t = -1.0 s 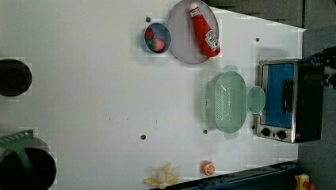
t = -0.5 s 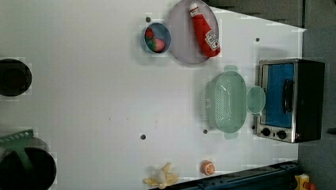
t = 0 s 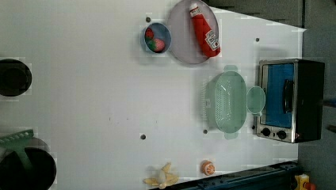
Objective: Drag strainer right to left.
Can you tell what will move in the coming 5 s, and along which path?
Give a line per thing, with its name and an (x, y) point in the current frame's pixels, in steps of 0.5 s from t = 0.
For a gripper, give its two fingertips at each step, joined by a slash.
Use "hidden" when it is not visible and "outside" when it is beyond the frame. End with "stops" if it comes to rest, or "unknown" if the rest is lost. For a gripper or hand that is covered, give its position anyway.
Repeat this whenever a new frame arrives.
green oval strainer: (227, 102) (227, 102) (227, 102) (226, 102) (223, 102) (217, 101) (199, 103) (179, 104) (167, 102) (155, 101) (142, 102)
black robot gripper: (318, 102)/(327, 128) (241, 106)/(251, 127) (221, 94)/(227, 116) (215, 88)/(217, 110) (212, 90)/(214, 112) (206, 89)/(208, 112) (185, 91)/(187, 115) (163, 93)/(165, 118) (149, 90)/(152, 116) (133, 88)/(136, 113) (120, 89)/(123, 116)

